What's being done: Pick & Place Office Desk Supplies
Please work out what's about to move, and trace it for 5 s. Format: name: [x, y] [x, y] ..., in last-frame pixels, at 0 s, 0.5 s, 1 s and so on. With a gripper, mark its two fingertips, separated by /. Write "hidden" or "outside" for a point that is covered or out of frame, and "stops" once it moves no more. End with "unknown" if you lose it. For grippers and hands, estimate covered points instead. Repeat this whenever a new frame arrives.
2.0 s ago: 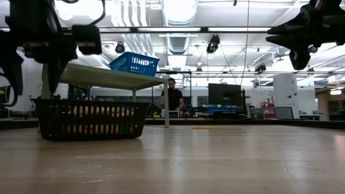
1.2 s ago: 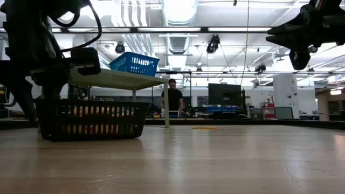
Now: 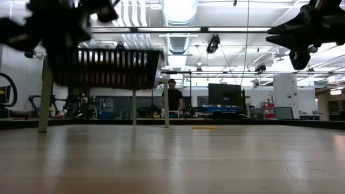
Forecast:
black plastic basket: [107, 69] [98, 47] [89, 24] [81, 2] [87, 18] [89, 42] [92, 56] [92, 57] [93, 57] stops
robot's left gripper: [67, 75]/[68, 75] [90, 10]/[91, 9] [78, 11]/[78, 11] [74, 7]/[75, 7] [76, 23]/[76, 23] [76, 46]/[76, 46] [79, 56]/[79, 56] [81, 63]/[81, 63] [82, 67]/[83, 66] [81, 68]/[84, 65] [88, 58]/[91, 56]

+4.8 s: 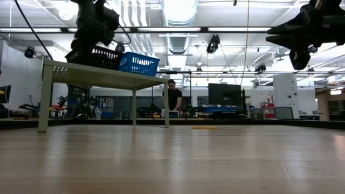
robot's left gripper: [83, 65]/[86, 62] [89, 45]/[93, 42] [83, 28]/[88, 22] [65, 31]/[72, 24] [25, 12]/[45, 9] outside outside outside outside outside outside

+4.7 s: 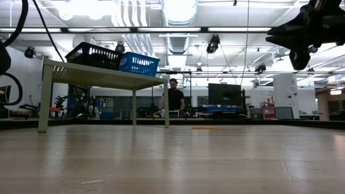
yellow plastic basket: [1, 93] [2, 95] [2, 98] [1, 92] [8, 63] [23, 32] [32, 25] [49, 43] [67, 66] [86, 89] [96, 104]
robot's left gripper: outside outside outside outside outside outside outside [23, 45]/[25, 45] [28, 49]/[30, 48] [35, 80]/[37, 79] [61, 106]/[63, 105]

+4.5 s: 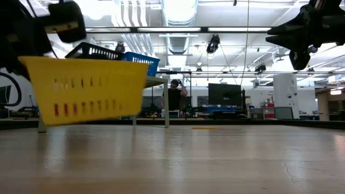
yellow plastic basket: [86, 89] [96, 104] [107, 118] [107, 118] [107, 118] [107, 118] [107, 118] [107, 118] [118, 118] [118, 106] [100, 76]
robot's left gripper: [35, 80]/[37, 79] [61, 106]/[63, 105] [53, 115]/[66, 111] [58, 72]/[79, 61] [110, 28]/[119, 12] [122, 76]/[134, 64] [136, 91]/[148, 84] [129, 117]/[140, 113] [130, 116]/[131, 116] [129, 112]/[130, 111] [114, 62]/[114, 61]

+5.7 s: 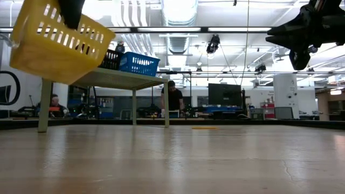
yellow plastic basket: [59, 41] [44, 36] [55, 22] [43, 23] [53, 30] [57, 29] [59, 22] [50, 20] [41, 23] [38, 26] [49, 27]
robot's left gripper: [72, 30]/[73, 30] [60, 17]/[61, 17] outside outside [66, 17]/[67, 16] [66, 5]/[66, 5] outside outside [51, 6]/[52, 6] [53, 2]/[54, 1] [60, 3]/[61, 2]

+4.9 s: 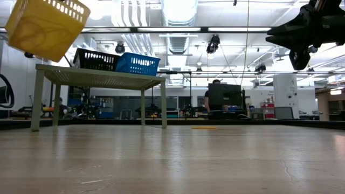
black plastic basket: [97, 60] [97, 60] [99, 61] [103, 62] [107, 63] [107, 63] [108, 63] stops
yellow plastic basket: [46, 26] [57, 28] [61, 33] [66, 35] [71, 37] [65, 44] [62, 48] [58, 52] [63, 56] [68, 59] [68, 59]
blue plastic basket: [137, 65] [137, 65] [139, 65] [143, 66] [147, 67] stops
robot's left gripper: [60, 3]/[60, 2] [66, 6]/[67, 5] [69, 15]/[69, 14] [76, 23]/[77, 22] [75, 23]/[76, 23] [72, 31]/[72, 31] [64, 52]/[64, 52] [53, 49]/[53, 49] [62, 49]/[62, 49] [65, 60]/[65, 60] [67, 57]/[66, 57]

